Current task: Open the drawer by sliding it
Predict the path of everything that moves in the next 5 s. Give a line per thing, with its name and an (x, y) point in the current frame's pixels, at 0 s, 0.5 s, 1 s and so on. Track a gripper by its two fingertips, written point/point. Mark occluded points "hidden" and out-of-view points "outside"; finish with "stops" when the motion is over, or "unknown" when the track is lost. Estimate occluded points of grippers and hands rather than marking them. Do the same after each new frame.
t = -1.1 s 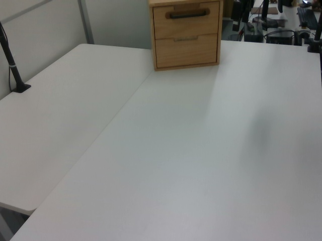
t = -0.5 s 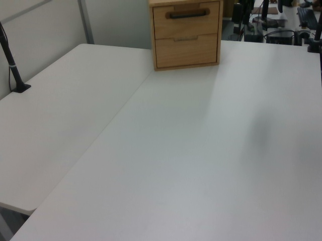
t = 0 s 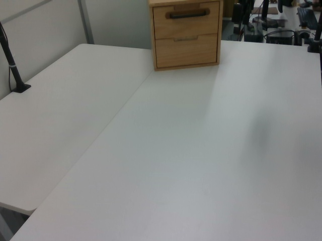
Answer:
wooden drawer with black handle: (186, 21) (186, 21) (186, 21) (186, 21) (186, 21) (186, 21) (186, 21) (186, 21) (187, 21) (189, 26) (191, 30)
gripper: (245, 24)/(237, 33) (240, 29)/(234, 40) (220, 28)/(219, 41) (197, 23)/(196, 38) (194, 3)/(191, 22) (197, 2)/(194, 19) (196, 9)/(194, 19) (191, 14)/(190, 21) (191, 15)/(191, 19) (194, 22)/(194, 26) (197, 30)/(197, 34)

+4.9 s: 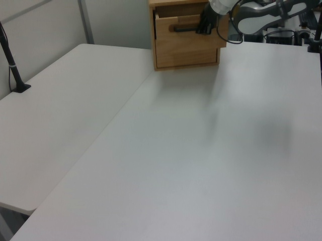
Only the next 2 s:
gripper: (197, 28)/(197, 32) (197, 36)/(197, 39) (201, 33)/(199, 42) (222, 39)/(214, 49) (246, 43)/(239, 52)

